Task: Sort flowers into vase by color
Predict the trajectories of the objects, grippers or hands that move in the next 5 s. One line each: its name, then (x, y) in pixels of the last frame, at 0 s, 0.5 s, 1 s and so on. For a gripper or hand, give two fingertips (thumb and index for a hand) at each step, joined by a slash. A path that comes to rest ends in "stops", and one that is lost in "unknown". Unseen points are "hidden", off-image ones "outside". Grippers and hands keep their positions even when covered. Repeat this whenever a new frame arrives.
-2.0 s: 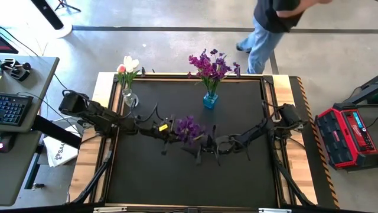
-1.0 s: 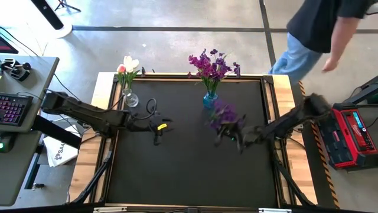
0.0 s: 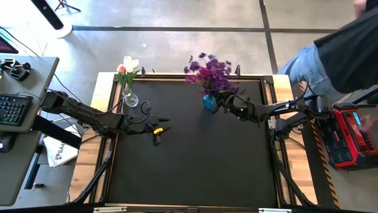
purple flower sprig: (218, 79) (212, 79) (207, 85) (202, 83) (204, 80) (206, 80) (207, 80) (208, 81) (206, 84) (203, 87) (212, 82)
blue glass vase: (210, 100) (210, 100) (210, 100) (210, 100) (210, 100) (210, 100) (210, 100) (210, 100) (210, 100) (209, 101) (218, 99)
left gripper: (170, 120)/(172, 127) (170, 122)/(171, 131) (170, 124)/(172, 132) (170, 124)/(172, 132) (170, 124)/(172, 132) (170, 125)/(171, 133) (169, 126)/(171, 134) stops
right gripper: (212, 92)/(214, 91) (211, 91)/(213, 89) (210, 93)/(211, 91) (207, 93)/(209, 91) (206, 93)/(210, 89) (209, 97)/(214, 91) (213, 103)/(219, 95) (218, 110)/(224, 100) (213, 106)/(219, 97) (209, 101)/(215, 95) (216, 97)/(222, 92)
hand on the right: (362, 120)/(360, 130) (362, 125)/(357, 135) (362, 128)/(361, 138) (361, 130)/(363, 139) (361, 129)/(363, 139) (359, 123)/(360, 132) (356, 113)/(356, 120) (353, 103)/(351, 108) outside outside outside

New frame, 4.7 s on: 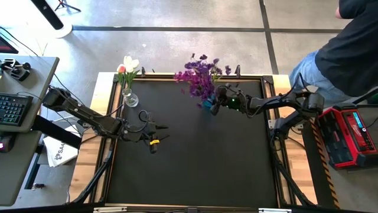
purple flower sprig: (203, 89) (218, 77) (242, 67) (237, 69) (230, 78) (229, 83) (235, 83) stops
blue glass vase: (209, 101) (224, 98) (241, 96) (241, 97) (239, 100) stops
magenta and purple flower bunch: (203, 78) (220, 66) (245, 62) (244, 63) (237, 67) (236, 71) (244, 72) (249, 72) (248, 72) (243, 71) (241, 75)
right gripper: (207, 99)/(213, 93) (222, 95)/(228, 91) (238, 93)/(246, 89) (238, 94)/(246, 91) (236, 98)/(244, 94) (236, 100)/(244, 96) (238, 100)/(246, 96) (239, 100)/(247, 96) (238, 99)/(247, 95) stops

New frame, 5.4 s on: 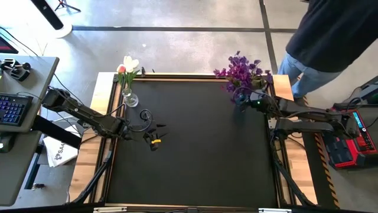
magenta and purple flower bunch: (242, 75) (242, 75) (241, 75) (240, 75) (240, 75) (242, 73) (243, 72) (243, 72) (243, 71) (243, 70) (243, 68)

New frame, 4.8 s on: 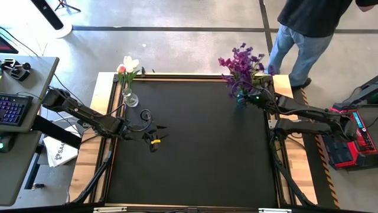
left gripper: (167, 127)/(169, 135) (167, 127)/(169, 135) (167, 127)/(169, 135) (167, 127)/(169, 135) (167, 128)/(169, 135) (167, 128)/(168, 135) (167, 128)/(168, 135) (168, 127)/(169, 135) (167, 120)/(168, 128) (163, 111)/(164, 119) (152, 110)/(153, 118)
right gripper: (238, 95)/(245, 90) (237, 94)/(245, 89) (236, 93)/(245, 87) (235, 93)/(244, 88) (235, 102)/(241, 99) (235, 111)/(237, 109) (239, 123)/(240, 120) (244, 126)/(244, 124) (239, 125)/(239, 123) (237, 121)/(237, 119) (237, 121)/(237, 119)

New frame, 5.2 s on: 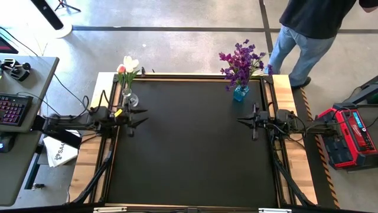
left gripper: (148, 110)/(148, 118) (149, 117)/(149, 126) stops
right gripper: (237, 121)/(237, 119) (236, 121)/(236, 119) (236, 121)/(236, 119) (239, 127)/(239, 125) (242, 131)/(241, 129) (238, 126)/(238, 124) stops

